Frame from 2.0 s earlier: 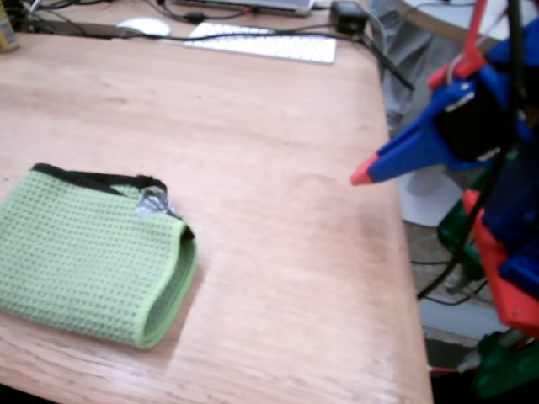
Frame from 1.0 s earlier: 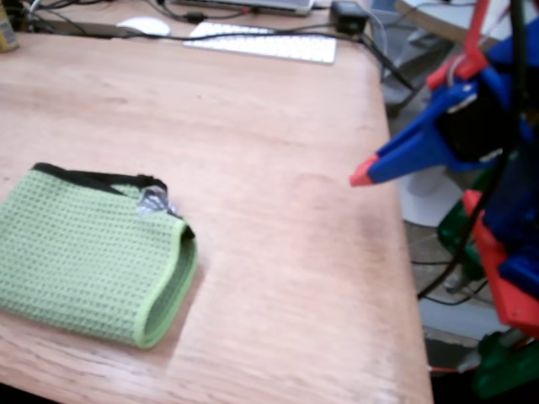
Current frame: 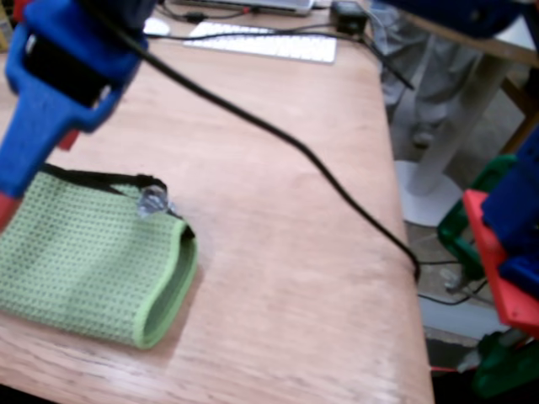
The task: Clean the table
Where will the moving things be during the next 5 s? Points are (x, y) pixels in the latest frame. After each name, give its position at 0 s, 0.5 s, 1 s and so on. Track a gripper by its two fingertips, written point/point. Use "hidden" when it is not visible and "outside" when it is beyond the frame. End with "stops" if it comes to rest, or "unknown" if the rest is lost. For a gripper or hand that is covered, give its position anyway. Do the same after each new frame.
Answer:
green waffle cloth: (89, 254) (85, 241) (80, 228) (76, 215) (165, 203) (255, 191) (330, 168) (347, 101) (314, 111) (247, 174) (180, 236)
blue gripper with red tips: (0, 229)/(64, 148) (22, 224)/(67, 167) (45, 220)/(71, 187) (67, 215)/(74, 206) (153, 204)/(158, 195) (239, 193)/(241, 184) (313, 170)/(313, 161) (338, 100)/(338, 93) (307, 111)/(307, 104) (239, 176)/(240, 167) (170, 242)/(173, 230)

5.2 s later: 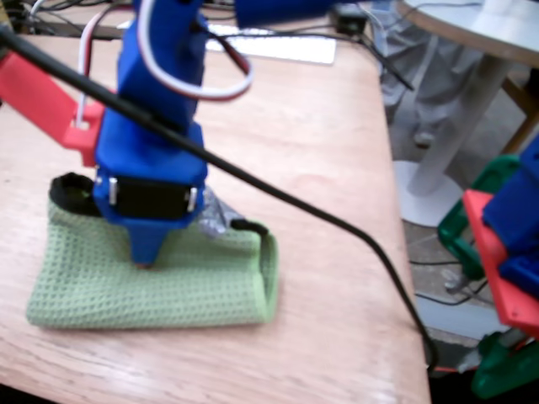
green waffle cloth: (153, 261) (204, 170) (256, 79) (266, 34) (116, 171) (112, 192) (205, 136) (299, 80) (334, 39) (325, 57) (309, 149)
blue gripper with red tips: (143, 268)/(146, 255) outside outside outside (34, 219)/(40, 210) (96, 187)/(101, 179) (200, 134)/(203, 127) (304, 82)/(305, 75) outside outside outside

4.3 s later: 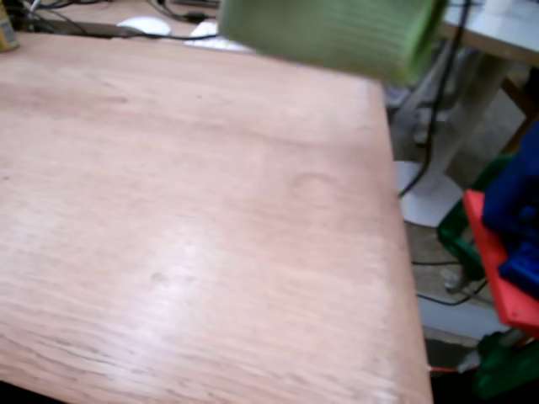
green waffle cloth: (332, 20) (316, 112) (299, 204) (290, 281) (307, 294) (320, 306) stops
blue gripper with red tips: outside outside outside (274, 263)/(278, 248) (328, 212)/(328, 203) (371, 173)/(367, 168) (369, 182)/(365, 177) (366, 192)/(363, 186) stops

